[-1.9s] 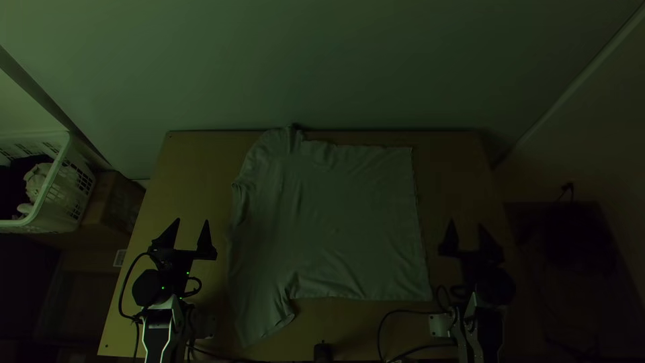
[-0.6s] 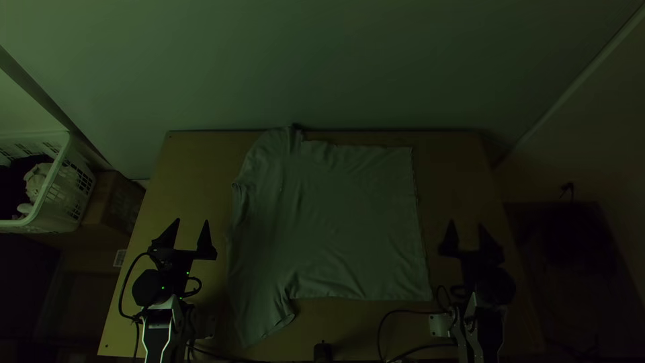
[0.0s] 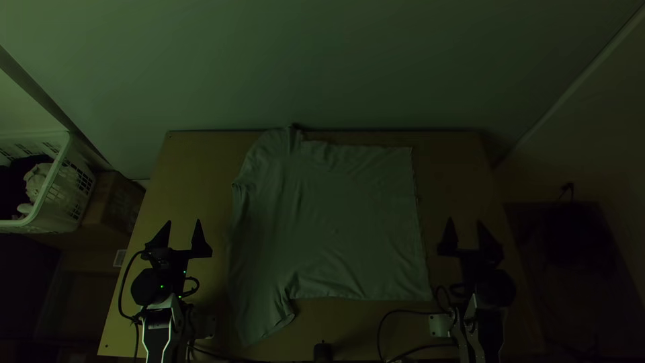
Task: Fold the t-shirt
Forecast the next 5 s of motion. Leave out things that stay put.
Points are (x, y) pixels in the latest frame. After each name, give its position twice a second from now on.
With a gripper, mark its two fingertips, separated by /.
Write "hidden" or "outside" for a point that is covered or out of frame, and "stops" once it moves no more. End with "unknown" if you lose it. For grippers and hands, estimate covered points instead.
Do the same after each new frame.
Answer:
robot's left gripper: (174, 220)/(206, 221) (168, 215)/(201, 216) (159, 174)/(194, 176) (179, 125)/(213, 130) (208, 108)/(237, 112) (227, 109)/(253, 112) (240, 119)/(263, 122) (247, 131)/(270, 135) stops
robot's right gripper: (448, 216)/(478, 219) (464, 207)/(498, 210) (469, 172)/(505, 175) (461, 126)/(497, 129) (436, 115)/(468, 116) (419, 116)/(447, 120) (411, 121)/(437, 125) (409, 125)/(433, 131) (409, 126)/(433, 132) (405, 134)/(429, 141) (399, 137)/(422, 145)

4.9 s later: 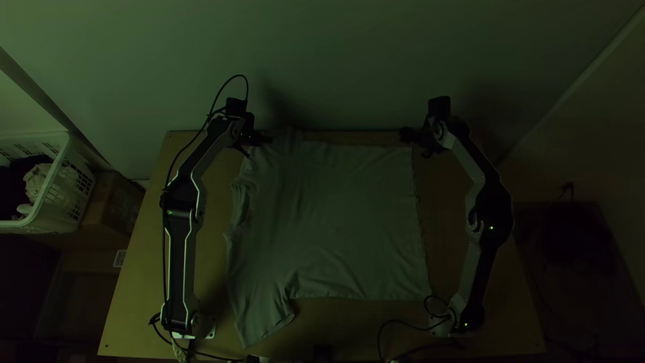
grey t-shirt: (319, 226) (319, 226) (319, 226) (319, 224) (317, 221) (317, 222) (318, 227) (319, 233) (319, 237) stops
robot's left gripper: (249, 132)/(272, 135) (249, 130)/(272, 133) (249, 130)/(272, 133) (251, 128)/(255, 128) (247, 129)/(247, 129) (246, 139)/(246, 139) (242, 147)/(242, 147) (237, 159)/(237, 159) (236, 177)/(236, 177) (237, 197)/(237, 197) (224, 201)/(249, 203)
robot's right gripper: (401, 136)/(423, 143) (396, 139)/(418, 147) (397, 142)/(418, 151) (396, 136)/(418, 144) (393, 134)/(414, 141) (394, 131)/(417, 137) (397, 138)/(421, 143) (399, 152)/(424, 157) (401, 172)/(426, 176) (400, 189)/(426, 192) (402, 196)/(428, 199)

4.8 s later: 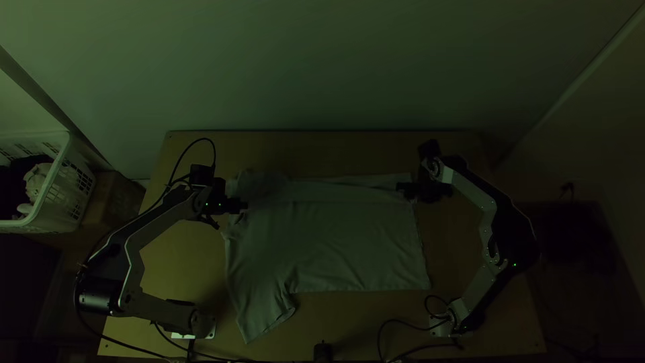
robot's left gripper: (226, 203)/(250, 204) (220, 203)/(245, 205) (210, 235)/(236, 238) (205, 266)/(233, 261) (211, 287)/(239, 290) (220, 296)/(248, 303) (223, 296)/(250, 304) (225, 295)/(252, 305) (224, 283)/(252, 291) (223, 282)/(251, 288) (221, 278)/(249, 283)
robot's right gripper: (401, 195)/(426, 198) (412, 188)/(439, 193) (423, 200)/(453, 205) (417, 226)/(448, 232) (416, 233)/(447, 238) (415, 236)/(446, 241) (414, 235)/(445, 241) (413, 239)/(444, 244) (413, 268)/(444, 270) (409, 284)/(439, 284) (405, 283)/(433, 281)

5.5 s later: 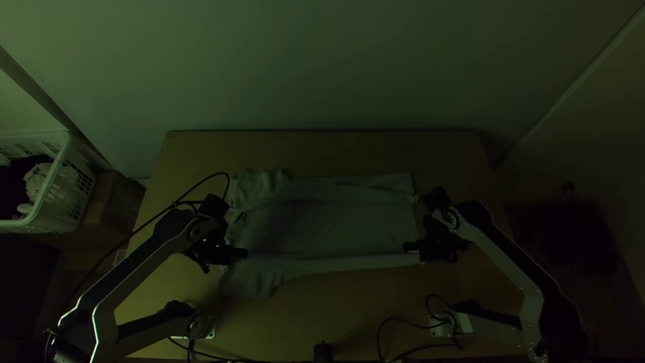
grey t-shirt: (317, 225) (318, 211) (319, 205) (319, 202) (321, 201) (321, 201) (321, 201) (321, 201) (321, 201) (321, 201) (313, 202)
robot's left gripper: (216, 262)/(245, 265) (212, 226)/(240, 227) (212, 208)/(241, 208) (215, 192)/(242, 191) (224, 175)/(249, 172) (213, 162)/(232, 150) (206, 183)/(219, 172) (213, 204)/(225, 196) (225, 209)/(237, 203) (246, 205)/(260, 200) (256, 201)/(275, 201)
robot's right gripper: (405, 260)/(434, 258) (403, 232)/(431, 232) (399, 205)/(427, 206) (395, 186)/(421, 189) (400, 162)/(424, 167) (414, 148)/(440, 154) (430, 120)/(458, 129) (425, 121)/(455, 129) (424, 132)/(454, 140) (426, 135)/(456, 142) (425, 143)/(454, 150)

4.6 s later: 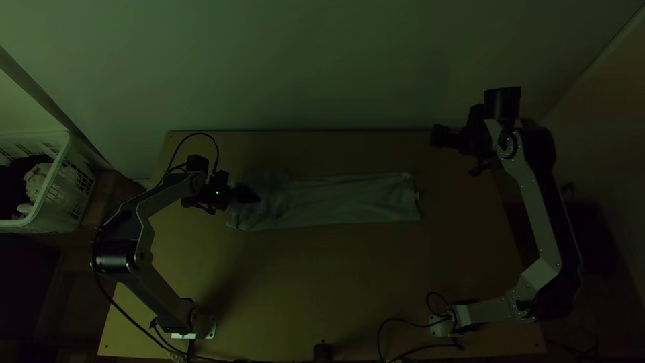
grey t-shirt: (321, 201) (311, 202) (299, 203) (283, 202) (267, 201) (261, 201) (272, 202) (278, 202) stops
robot's left gripper: (250, 204)/(264, 200) (253, 201)/(274, 201) (214, 205)/(236, 201) (153, 195)/(179, 191) (179, 177)/(207, 180) (229, 171)/(256, 178) (267, 181)/(292, 191) (306, 186)/(331, 198) (300, 177)/(325, 185) (239, 126)/(268, 128) (165, 122)/(200, 123)
robot's right gripper: (426, 135)/(457, 143) (424, 143)/(454, 150) (420, 153)/(448, 159) (434, 150)/(462, 158) (443, 155)/(472, 163) (455, 159)/(484, 169) (461, 164)/(490, 176) (456, 172)/(484, 183) (457, 165)/(486, 176) (468, 127)/(503, 132) (481, 110)/(523, 109)

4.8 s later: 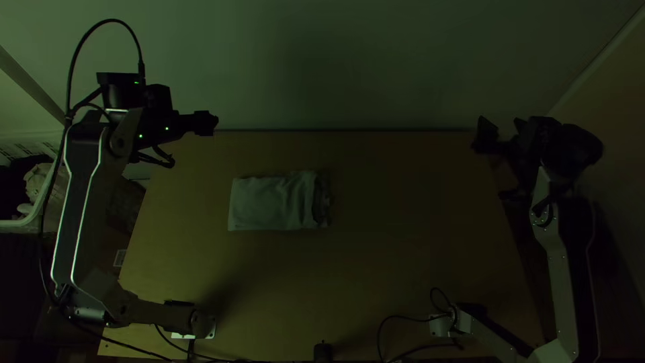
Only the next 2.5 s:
robot's left gripper: (191, 118)/(223, 118) (139, 138)/(177, 138) (123, 182)/(162, 179) (147, 219)/(181, 215) (154, 223)/(185, 217) (153, 225)/(184, 218)
robot's right gripper: (476, 113)/(515, 114) (497, 116)/(546, 112) (482, 167)/(528, 161) (459, 204)/(498, 198) (441, 216)/(476, 212) (439, 218)/(472, 217)

